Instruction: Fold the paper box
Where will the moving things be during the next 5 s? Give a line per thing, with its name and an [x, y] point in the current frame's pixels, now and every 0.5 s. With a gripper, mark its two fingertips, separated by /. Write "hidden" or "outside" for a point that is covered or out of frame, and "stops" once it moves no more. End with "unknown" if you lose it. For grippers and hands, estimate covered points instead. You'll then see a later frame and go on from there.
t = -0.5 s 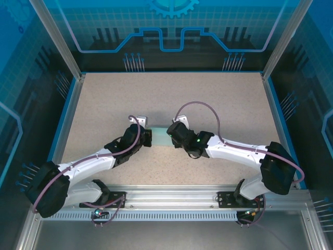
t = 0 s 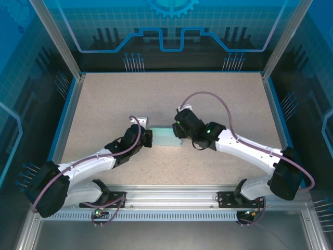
robot's left gripper: [150, 132]/[150, 132] [151, 133]/[151, 133] [150, 133]/[151, 133] [145, 139]/[152, 140] [143, 137]/[154, 139] [141, 129]/[152, 129] [144, 133]/[152, 133] [146, 133]/[152, 133] [147, 134]/[152, 133] [149, 134]/[152, 134] [149, 135]/[153, 135]
robot's right gripper: [177, 126]/[186, 124] [178, 126]/[187, 124] [178, 130]/[185, 129] [177, 130]/[184, 130] [176, 130]/[183, 130] [176, 130]/[183, 130] [176, 132]/[183, 131] [177, 131]/[185, 131] [179, 134]/[186, 134] [180, 134]/[183, 134] [178, 133]/[182, 134]

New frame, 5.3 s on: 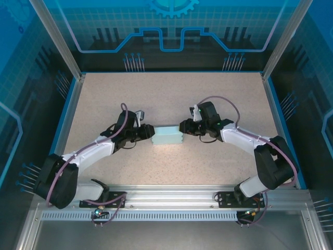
light blue paper box: [167, 134] [168, 121] [169, 114] [171, 122] [171, 124] stops
robot's left gripper: [151, 132]/[154, 131] [153, 109]/[157, 108] [154, 113]/[158, 112] [156, 133]/[161, 132] [152, 127]/[161, 127] [128, 115]/[143, 115] [104, 118]/[124, 117] [108, 122]/[126, 122] [113, 120]/[129, 121] [110, 116]/[127, 116] [110, 116]/[127, 116]
robot's right gripper: [179, 128]/[182, 129] [179, 107]/[183, 108] [180, 110]/[184, 111] [181, 126]/[186, 127] [185, 123]/[193, 123] [202, 110]/[216, 107] [222, 115]/[244, 115] [220, 125]/[239, 124] [213, 120]/[231, 116] stops

